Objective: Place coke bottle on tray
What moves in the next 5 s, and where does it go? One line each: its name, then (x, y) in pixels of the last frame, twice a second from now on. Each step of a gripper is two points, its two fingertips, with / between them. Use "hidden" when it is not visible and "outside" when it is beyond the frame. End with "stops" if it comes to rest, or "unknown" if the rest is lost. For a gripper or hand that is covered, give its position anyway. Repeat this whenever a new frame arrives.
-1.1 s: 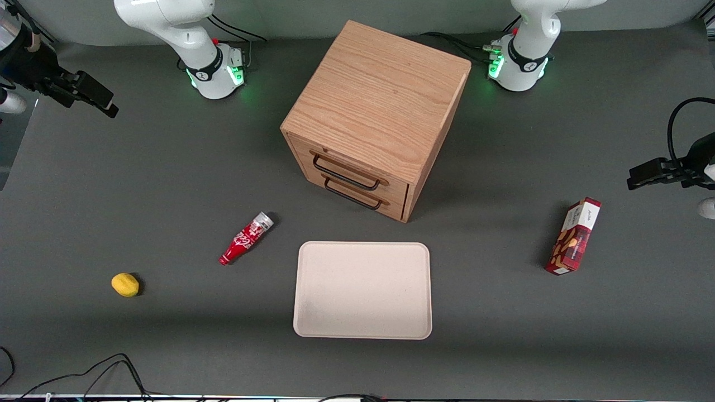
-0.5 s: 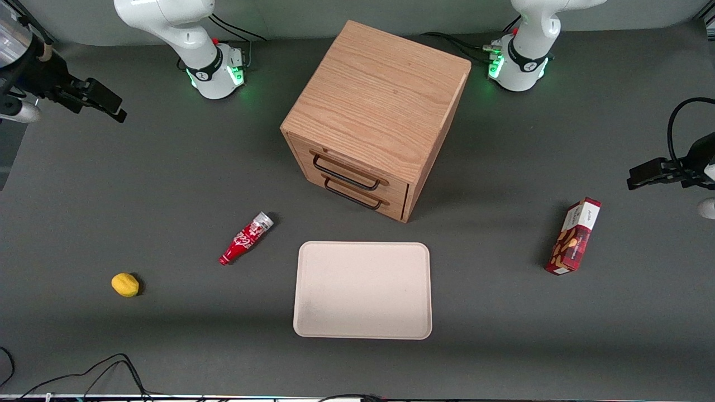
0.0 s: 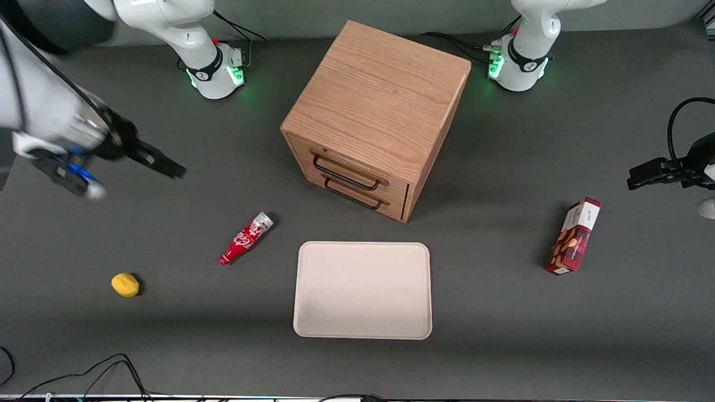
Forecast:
red coke bottle: (247, 237) (247, 237) (247, 237) (247, 237) (238, 235) (215, 229) (234, 239) (280, 260) (315, 276) stops
gripper: (151, 152)/(182, 172) (223, 213)/(243, 238) (240, 222)/(257, 244) (245, 227)/(257, 243) (244, 230)/(255, 242) (196, 218)/(215, 228) (262, 228)/(283, 232) (308, 264)/(325, 266) (308, 269)/(325, 271) (301, 271)/(329, 275) (252, 258)/(287, 263)

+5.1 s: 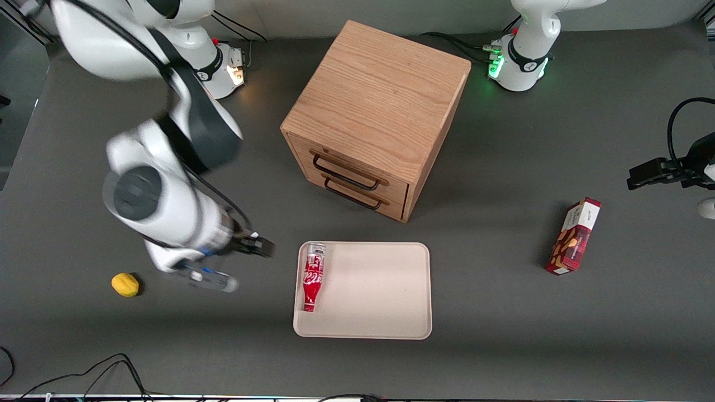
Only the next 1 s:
gripper: (230, 246)/(267, 253) (84, 165)/(128, 176) (81, 125)/(120, 136)

